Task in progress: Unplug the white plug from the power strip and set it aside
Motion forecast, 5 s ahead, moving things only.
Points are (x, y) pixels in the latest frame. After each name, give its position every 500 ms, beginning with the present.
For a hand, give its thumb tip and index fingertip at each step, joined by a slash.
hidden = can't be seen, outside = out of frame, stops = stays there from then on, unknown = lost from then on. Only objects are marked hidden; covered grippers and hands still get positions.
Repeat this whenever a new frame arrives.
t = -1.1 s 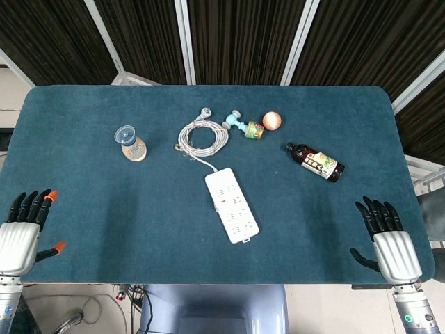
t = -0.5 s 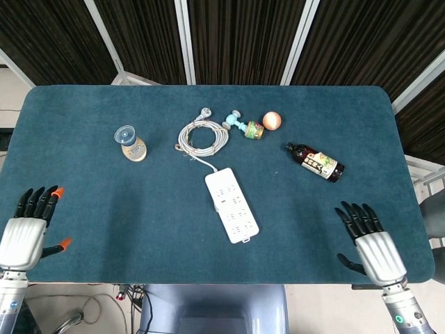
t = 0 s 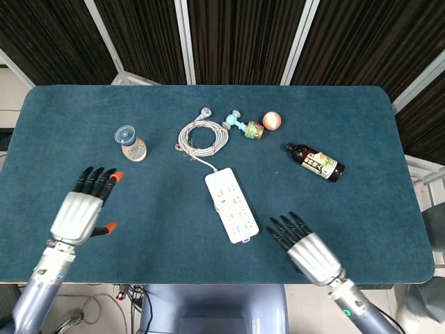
left robot hand: (115, 225)/(121, 173) (161, 224)/(178, 177) (191, 227)/(213, 185) (200, 227)/(223, 189) (207, 225)/(231, 192) (211, 222)/(236, 191) (214, 218)/(233, 189) (219, 218)/(233, 192) stops
right robot hand: (295, 266)/(267, 228) (263, 262)/(236, 233) (256, 259)/(230, 231) (257, 259)/(231, 231) (258, 260)/(233, 232) (257, 260)/(234, 232) (257, 260)/(235, 233) stops

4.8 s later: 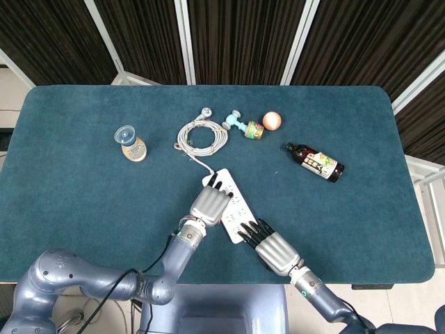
white plug: hidden hidden hidden hidden hidden hidden hidden hidden (181, 183) hidden (152, 201)
left robot hand: (220, 219)/(232, 195) (221, 219)/(232, 195) (224, 216)/(234, 193) (222, 216)/(232, 193) (221, 216)/(231, 193) (223, 216)/(234, 193) (229, 215)/(240, 194) (224, 199)/(234, 180) (185, 192)/(193, 173) (156, 203)/(165, 164) (127, 217)/(128, 174)
right robot hand: (260, 260)/(238, 232) (260, 260)/(238, 232) (260, 260)/(238, 232) (260, 261)/(237, 233) (259, 262)/(237, 235) (259, 262)/(236, 235) (259, 262)/(236, 235) (259, 262)/(236, 235) (262, 244)/(242, 213) (274, 229)/(259, 198) (314, 228)/(307, 190)

